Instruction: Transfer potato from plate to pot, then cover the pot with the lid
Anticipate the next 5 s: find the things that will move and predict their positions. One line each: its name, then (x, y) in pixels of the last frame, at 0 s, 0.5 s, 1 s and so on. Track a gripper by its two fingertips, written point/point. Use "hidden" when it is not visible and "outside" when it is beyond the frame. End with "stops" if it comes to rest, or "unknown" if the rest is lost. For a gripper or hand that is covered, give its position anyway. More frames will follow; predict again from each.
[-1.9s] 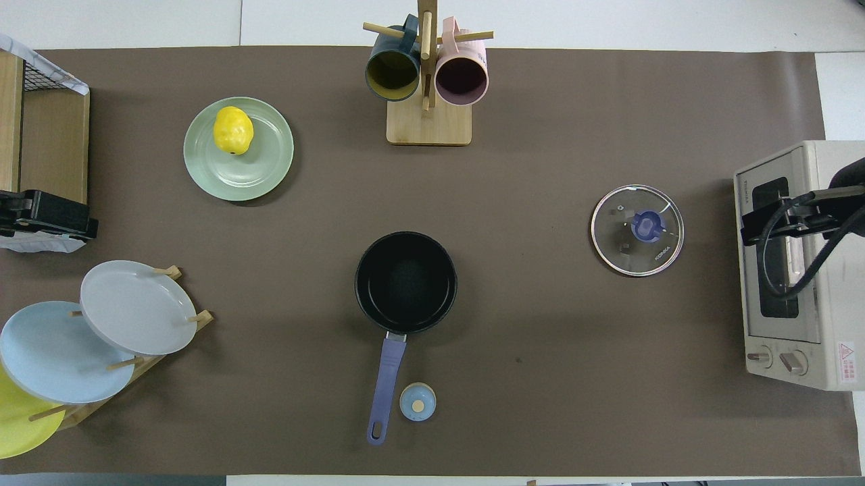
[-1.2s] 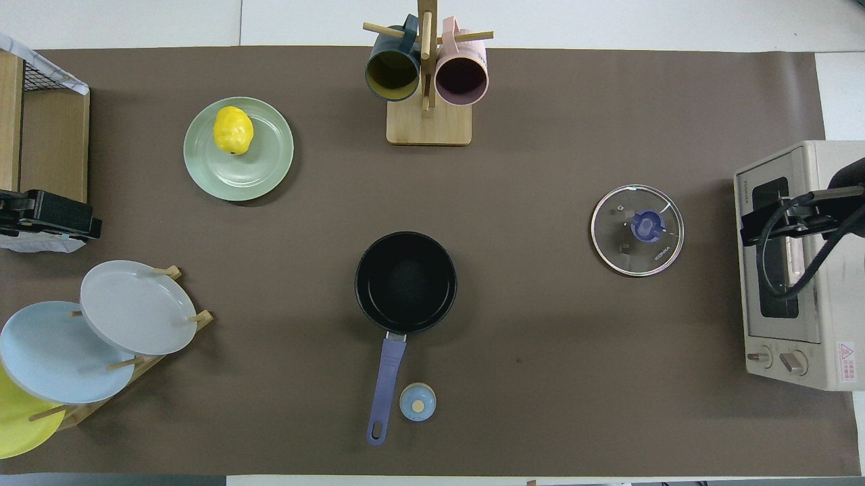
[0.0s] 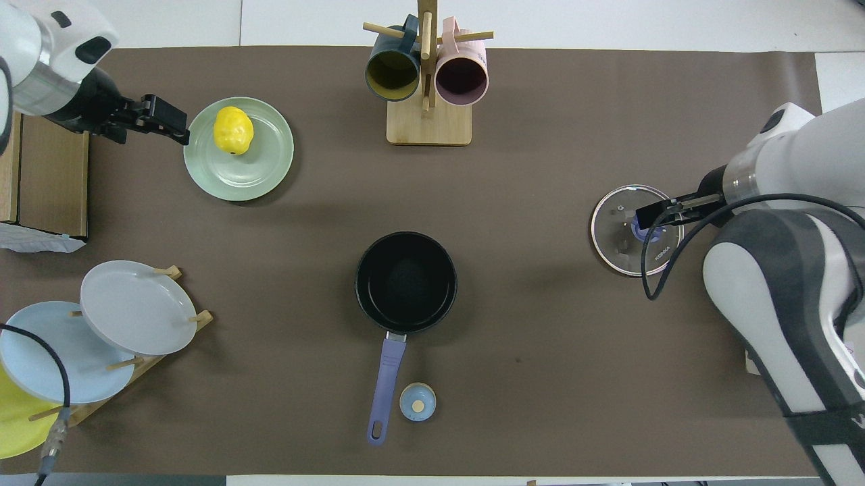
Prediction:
yellow potato: (232, 130) (232, 130) (232, 130) (232, 130) (229, 124) (219, 118) (321, 210) (392, 277) (404, 289) hidden (404, 285)
glass lid with blue knob: (637, 231) (637, 231) (637, 231) (637, 231) (637, 231) (642, 230) (627, 224) (619, 225) stops
robot's left gripper: (196, 124)/(139, 124) (236, 113)/(187, 116) (252, 122)/(205, 126) (251, 125)/(205, 131) (245, 128)/(215, 131) (233, 103)/(197, 109) (341, 208)/(302, 215) (417, 280)/(384, 286) (420, 280)/(388, 285) (424, 287)/(394, 291) (422, 275)/(376, 281)
robot's right gripper: (688, 211)/(632, 222) (666, 212)/(618, 226) (667, 217)/(622, 231) (665, 219)/(622, 233) (664, 222)/(622, 235) (656, 229)/(632, 237) (647, 216)/(623, 225) (633, 223)/(608, 233) stops

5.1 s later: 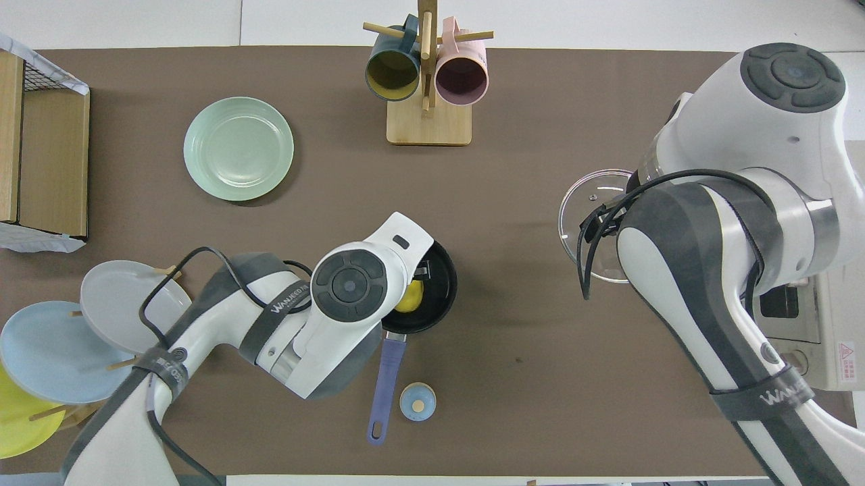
glass lid with blue knob: (615, 225) (544, 228) (436, 269) (405, 278) (401, 281) stops
robot's left gripper: (416, 267)/(365, 274) (279, 203)/(213, 210) (130, 198)/(59, 195) (113, 210)/(41, 208) (99, 230)/(23, 228) (104, 233)/(29, 230) (95, 224)/(17, 221) stops
robot's right gripper: (632, 224)/(606, 233) (565, 227)/(539, 234) (439, 271)/(412, 274) (425, 275)/(399, 278) (421, 286)/(396, 289) (420, 286)/(396, 288) (420, 286)/(396, 289) (419, 285)/(395, 288) (417, 284)/(393, 287) (418, 285)/(394, 287) (425, 284)/(386, 288)

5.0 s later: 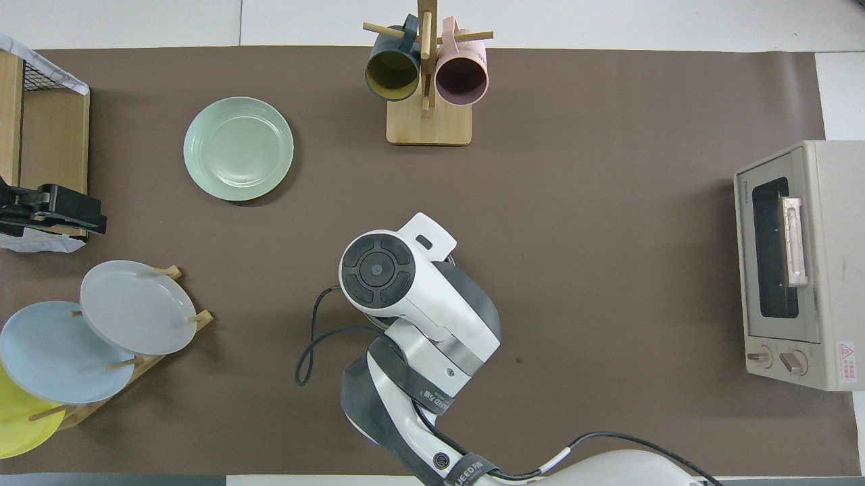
robot's right gripper: (426, 284)/(385, 288) (435, 278)/(382, 282) (576, 230)/(509, 233) (710, 220)/(637, 227) (768, 234)/(693, 238) (783, 232)/(710, 236) (787, 228)/(713, 232) (801, 238)/(725, 241) (812, 239)/(736, 243) (801, 240)/(726, 245) (808, 233)/(732, 237)

